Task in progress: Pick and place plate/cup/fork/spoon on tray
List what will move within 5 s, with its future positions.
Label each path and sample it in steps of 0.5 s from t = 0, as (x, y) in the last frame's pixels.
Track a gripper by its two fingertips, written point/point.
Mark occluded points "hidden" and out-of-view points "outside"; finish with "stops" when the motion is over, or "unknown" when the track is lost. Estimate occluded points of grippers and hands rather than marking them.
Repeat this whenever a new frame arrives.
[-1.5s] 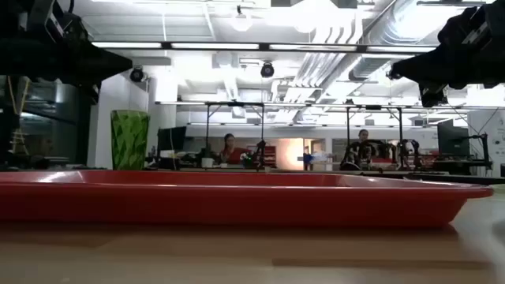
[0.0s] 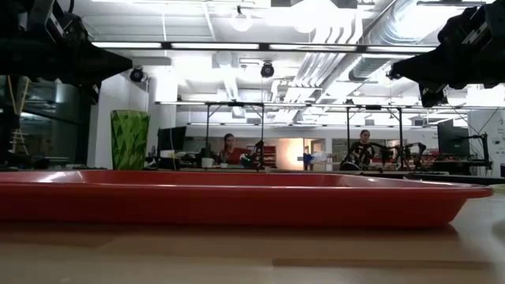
robot's left gripper: (132, 64)/(131, 63) (131, 64)/(131, 63) (132, 58)/(132, 58) (130, 18)/(130, 18) outside (156, 49)/(156, 49) (149, 86)/(151, 86) (144, 105)/(154, 105) (135, 125)/(145, 127) (131, 139)/(140, 142) (130, 140)/(139, 143)

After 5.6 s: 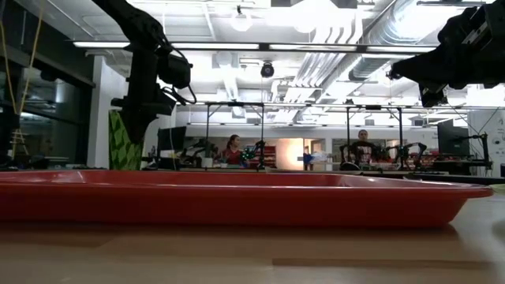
green faceted cup: (127, 144) (129, 138) (140, 111) (125, 104) (109, 96) (108, 109) (108, 121) (106, 124) (104, 126) stops
robot's left gripper: (133, 141)/(136, 142) (134, 142)/(134, 142) (147, 107)/(147, 107) (142, 63)/(142, 63) (85, 85)/(85, 85) (76, 112)/(75, 112) (89, 115)/(89, 115) (92, 116)/(90, 115) (94, 116)/(91, 115) (97, 116)/(83, 114) (111, 99)/(92, 93)

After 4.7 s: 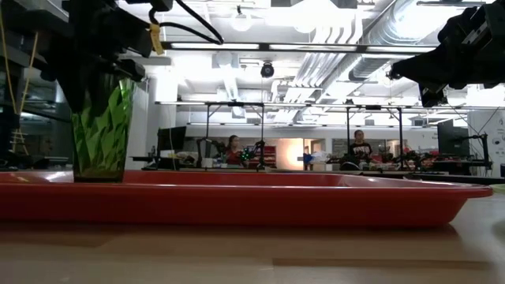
robot's left gripper: (98, 115)/(80, 112) (107, 90)/(88, 84) (106, 52)/(87, 42) outside outside stops
robot's right gripper: (393, 69)/(393, 69) (393, 69)/(393, 69) (393, 69)/(393, 69) (393, 70)/(393, 70) (392, 59)/(392, 59) (409, 16)/(409, 16) outside (447, 55)/(456, 80) outside outside outside

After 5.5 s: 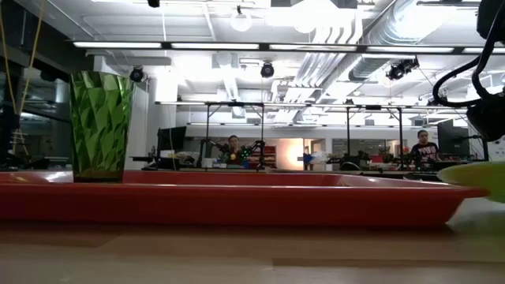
red tray: (233, 198) (217, 198) stops
light green plate: (496, 181) (501, 184) (487, 38) (402, 2) (300, 2) (245, 106) (235, 158) (234, 171) (235, 175) stops
robot's right gripper: outside outside outside outside outside (316, 84)/(316, 84) (313, 135)/(313, 135) (317, 165)/(317, 165) (313, 164)/(322, 169) (337, 159)/(357, 167) (377, 85)/(389, 96)

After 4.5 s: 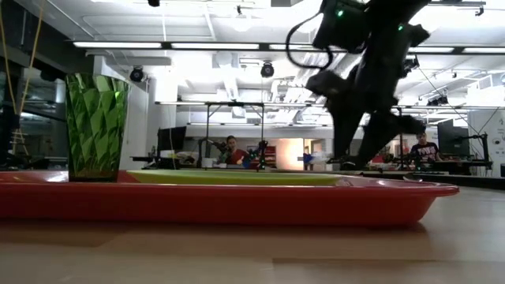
green faceted cup: (96, 128) (96, 128) (96, 128) (96, 128) (108, 128) (133, 128) (146, 128) stops
red tray: (215, 198) (215, 198) (215, 198) (215, 198) (229, 198) (257, 198) (271, 198) stops
light green plate: (234, 178) (234, 178) (234, 178) (234, 178) (250, 178) (287, 179) (305, 179) stops
robot's right gripper: (337, 159)/(357, 167) (377, 85)/(389, 96) (355, 138)/(355, 139) (351, 179)/(351, 179) (347, 189)/(347, 189) (388, 194)/(388, 194) (404, 154)/(404, 154) (417, 150)/(421, 150) (416, 166)/(439, 166) (411, 190)/(433, 189) (413, 191)/(414, 191)

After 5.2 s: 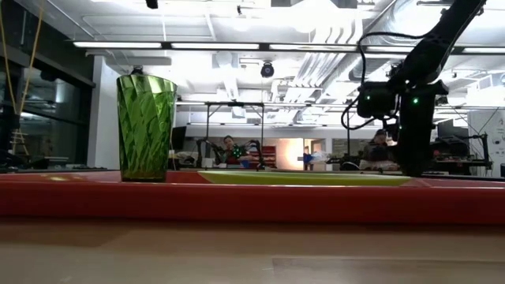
metal spoon: hidden (413, 164) (390, 143) (373, 127) (361, 113) (350, 97) (339, 81) (331, 59) (327, 35) (306, 18) (285, 16)
robot's left gripper: outside outside outside outside outside outside outside outside (228, 23)/(231, 3) (257, 34)/(257, 13) (271, 28)/(270, 1)
robot's right gripper: (412, 190)/(413, 190) (416, 160)/(416, 160) (394, 141)/(394, 141) (376, 126)/(376, 126) (363, 111)/(363, 111) (351, 95)/(351, 95) (342, 80)/(342, 80) (333, 56)/(333, 56) (328, 34)/(328, 34) (303, 19)/(303, 19) (279, 15)/(279, 15)

